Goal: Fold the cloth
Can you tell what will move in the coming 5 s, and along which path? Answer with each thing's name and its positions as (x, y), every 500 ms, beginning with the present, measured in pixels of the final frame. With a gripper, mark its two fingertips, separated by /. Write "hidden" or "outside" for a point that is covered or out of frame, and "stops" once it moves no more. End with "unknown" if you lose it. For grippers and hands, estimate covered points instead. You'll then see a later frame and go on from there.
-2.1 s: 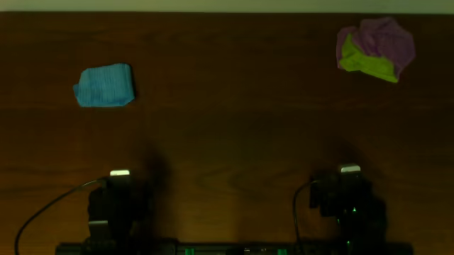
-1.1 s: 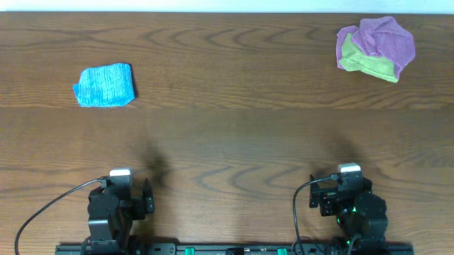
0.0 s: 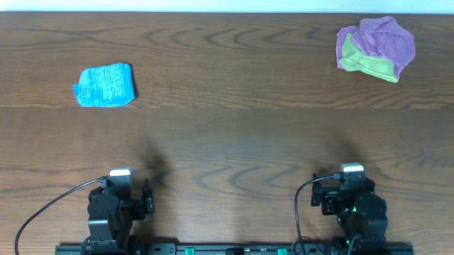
purple cloth: (387, 43) (387, 43) (387, 43) (387, 43) (387, 43) (387, 43) (386, 42) (383, 41) (368, 43) (326, 70) (279, 111)
robot's right gripper: (314, 175)/(351, 172) (341, 144)/(381, 152) (365, 89)/(402, 103) (377, 61)/(412, 77) (384, 37)/(419, 51) (372, 24)/(400, 39) (367, 37)/(383, 47) (374, 45)/(374, 45) (377, 35)/(377, 35) (322, 66)/(322, 66) (268, 107)/(268, 107)

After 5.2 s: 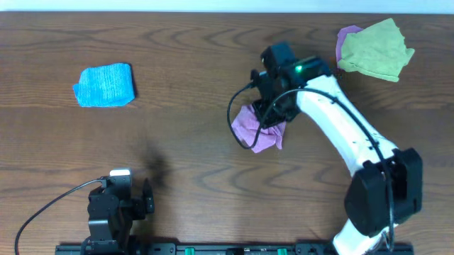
purple cloth: (260, 127) (246, 94) (240, 77) (240, 76) (240, 76) (240, 76) (240, 76) (240, 76) (240, 76) (252, 91) (266, 105)
robot's right gripper: (263, 121)/(263, 121) (245, 72)/(254, 68) (248, 78)/(276, 67) (273, 77)/(300, 79) (261, 71)/(282, 84) (257, 70)/(271, 82) (256, 69)/(268, 80) (257, 71)/(265, 77) (259, 75)/(259, 75) (268, 83)/(268, 83) (292, 110)/(292, 110)

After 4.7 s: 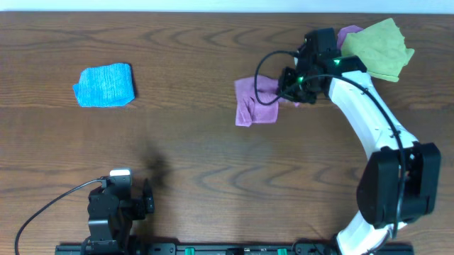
purple cloth: (261, 100) (270, 109) (265, 95) (265, 89) (267, 88) stops
robot's left gripper: (110, 184)/(146, 182) (110, 184)/(146, 182) (110, 184)/(146, 182) (110, 184)/(146, 182) (110, 184)/(146, 182) (136, 174)/(168, 180) (145, 159)/(173, 160) (153, 117)/(181, 109) (176, 102)/(197, 90) (194, 99)/(215, 87) (195, 98)/(215, 85)
robot's right gripper: (279, 94)/(279, 94) (289, 99)/(289, 99) (277, 57)/(277, 57) (261, 60)/(261, 60) (304, 68)/(309, 67) (297, 69)/(323, 71) (297, 91)/(318, 99) (286, 112)/(304, 122) (280, 113)/(293, 124) (281, 106)/(292, 117) (274, 107)/(283, 117)

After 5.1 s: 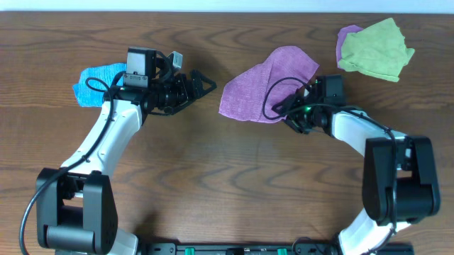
purple cloth: (268, 87) (268, 88) (273, 96) (284, 110) (291, 119) (293, 122) (293, 122) (293, 122) (294, 122) (275, 122) (255, 123)
robot's left gripper: (195, 98)/(215, 85) (195, 99)/(215, 86) (202, 106)/(224, 95) (205, 108)/(229, 98) (205, 108)/(229, 98) (204, 108)/(228, 98) (214, 123)/(238, 109) (228, 139)/(250, 123) (240, 132)/(255, 120) (241, 125)/(241, 124) (198, 134)/(199, 133)
robot's right gripper: (273, 108)/(282, 118) (278, 118)/(278, 118) (295, 133)/(295, 133) (309, 155)/(309, 155) (317, 165)/(319, 167) (312, 165)/(332, 176) (313, 149)/(335, 162) (309, 143)/(329, 156) (307, 141)/(326, 153) (306, 136)/(324, 147) (305, 131)/(322, 142)

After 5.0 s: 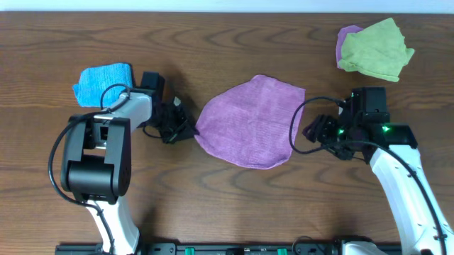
purple cloth: (254, 123) (252, 128) (251, 132) (250, 132) (251, 132) (252, 132) (254, 133) (258, 137) (256, 153) (259, 166) (259, 168)
robot's left gripper: (198, 135)/(198, 135) (221, 156)/(221, 156) (209, 160)/(210, 159) (206, 158)/(206, 157) (206, 157)/(207, 157) (208, 156)/(208, 156) (212, 155)/(213, 154) (211, 146)/(212, 146) (204, 156)/(204, 155) (197, 166)/(198, 165) (199, 151)/(199, 151)
robot's right gripper: (305, 131)/(322, 141) (298, 124)/(315, 134) (294, 145)/(315, 157) (282, 165)/(301, 175) (278, 165)/(290, 173) (281, 172)/(281, 172) (288, 163)/(288, 163) (295, 153)/(295, 153) (307, 158)/(307, 158) (318, 182)/(318, 182) (310, 157)/(310, 157)

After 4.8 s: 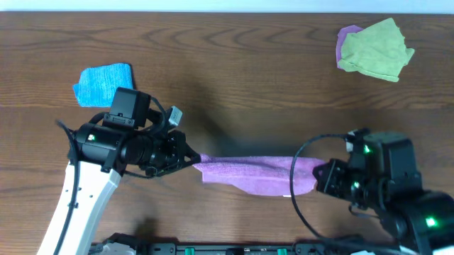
purple cloth: (260, 174) (258, 159) (255, 143) (253, 135) (250, 127) (248, 119) (246, 107) stops
robot's left gripper: (198, 159)/(199, 159) (201, 138)/(202, 138) (207, 115)/(208, 115) (206, 96)/(207, 96) (206, 90)/(206, 90) (204, 82)/(205, 82) (201, 73)/(201, 72) (182, 68)/(208, 60) (171, 98)/(196, 86) (173, 133)/(197, 118) (182, 134)/(203, 120)
robot's right gripper: (314, 170)/(314, 170) (307, 143)/(307, 143) (300, 117)/(300, 117) (294, 101)/(294, 101) (289, 90)/(289, 90) (288, 78)/(288, 78) (290, 70)/(290, 70) (279, 60)/(303, 64) (287, 87)/(320, 95) (299, 117)/(323, 132) (289, 121)/(309, 135)

